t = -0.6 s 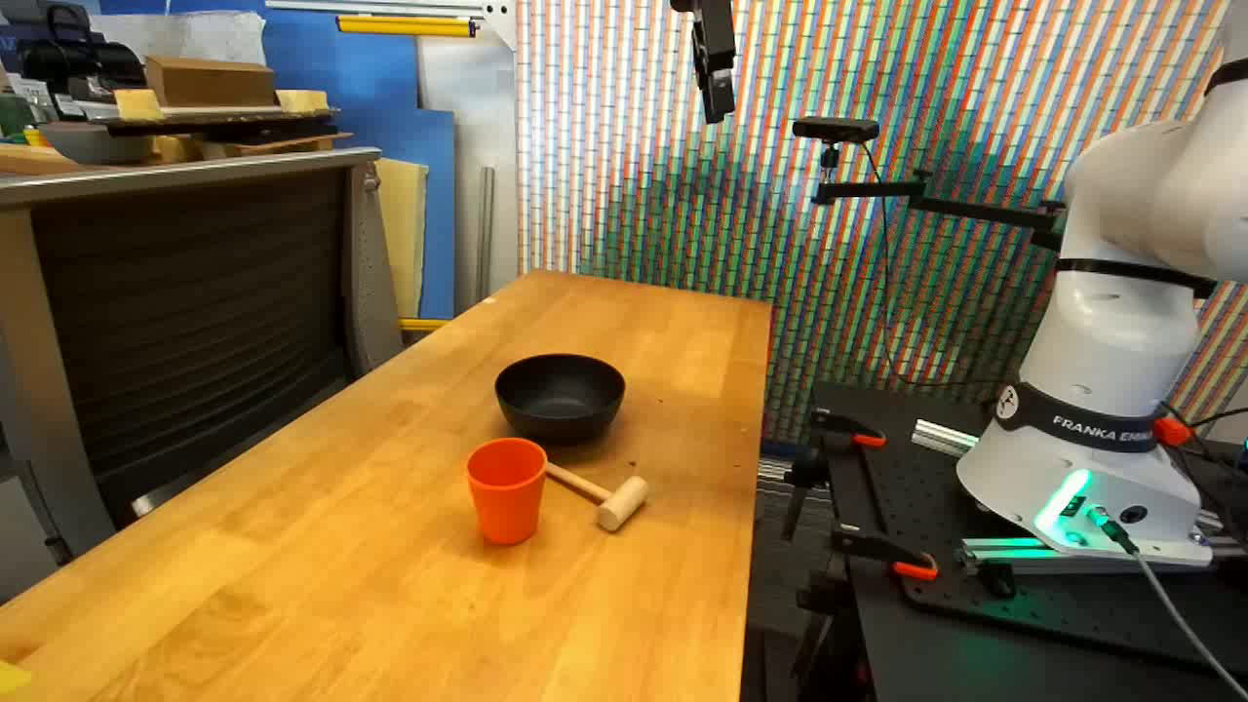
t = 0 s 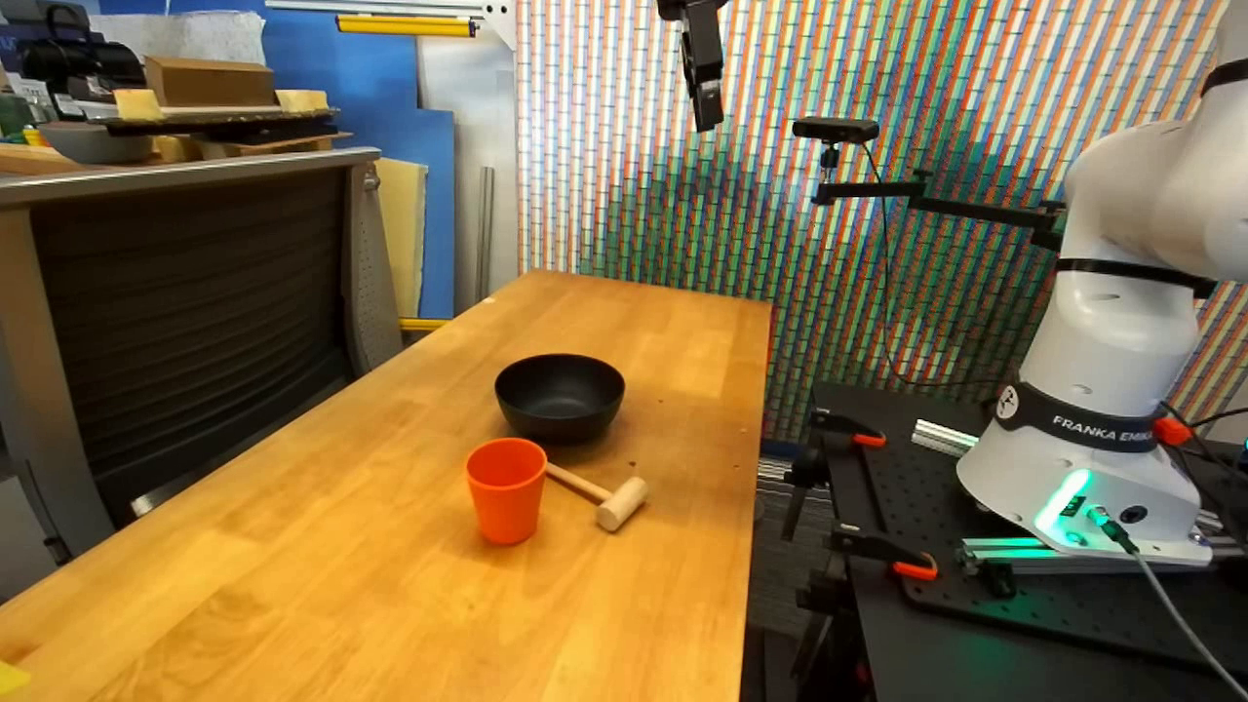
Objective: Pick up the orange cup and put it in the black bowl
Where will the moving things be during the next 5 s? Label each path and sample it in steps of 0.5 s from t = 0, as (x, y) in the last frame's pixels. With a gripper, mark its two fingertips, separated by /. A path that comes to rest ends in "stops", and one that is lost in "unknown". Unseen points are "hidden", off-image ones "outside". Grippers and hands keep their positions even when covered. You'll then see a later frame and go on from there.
orange cup: (507, 491) (507, 491) (507, 491) (507, 492) (509, 493) (510, 495) (501, 437) (507, 338) (543, 321) (565, 369) (574, 389)
gripper: (706, 131)/(713, 127) (618, 242)/(623, 260) (549, 351)/(558, 394) (522, 377)/(528, 422) (523, 421)/(532, 465) (524, 462)/(528, 480) (513, 441)/(513, 444) (514, 302)/(513, 304) (563, 300)/(562, 301) (583, 364)/(582, 366) (580, 367)/(575, 375)

